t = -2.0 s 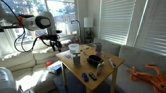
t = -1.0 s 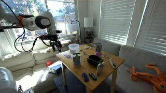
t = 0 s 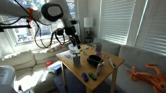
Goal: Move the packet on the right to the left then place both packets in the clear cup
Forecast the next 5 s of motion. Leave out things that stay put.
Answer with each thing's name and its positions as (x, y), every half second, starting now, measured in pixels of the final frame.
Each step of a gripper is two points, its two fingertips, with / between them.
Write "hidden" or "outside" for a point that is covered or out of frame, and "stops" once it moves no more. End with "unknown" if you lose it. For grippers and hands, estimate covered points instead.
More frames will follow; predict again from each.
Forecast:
pink and white packet: (100, 69) (100, 69) (100, 69) (99, 69) (99, 69) (98, 69) (96, 64) (91, 61) (85, 62) (80, 64) (79, 64)
gripper: (80, 48)/(75, 46) (88, 53)/(84, 50) (98, 58)/(91, 54) (105, 63)/(96, 58) (105, 64)/(97, 60) (102, 63)/(99, 62) (100, 57)/(98, 57) (93, 54)/(91, 53) (86, 56)/(85, 55) (83, 59)/(82, 58) (82, 60)/(81, 59)

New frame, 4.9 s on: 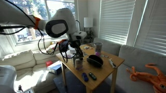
gripper: (82, 60)/(81, 59) (81, 60)/(80, 59) (81, 60)/(80, 59) (81, 61)/(79, 57) (81, 60)/(78, 55) (82, 59)/(79, 54) (81, 58)/(78, 52) (80, 57)/(77, 51) stops

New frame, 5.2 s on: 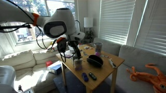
pink and white packet: (78, 65) (78, 65) (78, 65) (78, 65) (78, 65) (78, 64) (78, 63) (79, 59) (79, 54) (77, 42) (76, 41)
grey-green packet: (76, 60) (76, 60) (76, 60) (76, 60) (76, 60) (77, 60) (77, 59) (77, 56) (77, 52) (75, 40) (74, 40)
gripper: (80, 58)/(76, 52) (79, 58)/(76, 52) (79, 58)/(76, 52) (79, 59)/(76, 53) (80, 60)/(76, 54) (80, 61)/(77, 56) (80, 59)/(79, 57) (81, 57)/(80, 56) (81, 51)/(80, 51) (78, 38)/(78, 37) (74, 35)/(74, 35)

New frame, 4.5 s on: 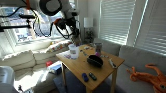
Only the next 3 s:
pink and white packet: (77, 41) (76, 41) (76, 42) (75, 42) (74, 44) (74, 48) (75, 53)
grey-green packet: (75, 39) (74, 40) (74, 40) (74, 40) (74, 42) (74, 46) (74, 51)
gripper: (78, 37)/(77, 37) (74, 35)/(74, 35) (75, 38)/(74, 37) (76, 40)/(75, 39) (75, 41)/(75, 40) (75, 41)/(74, 40) (77, 40)/(74, 37)

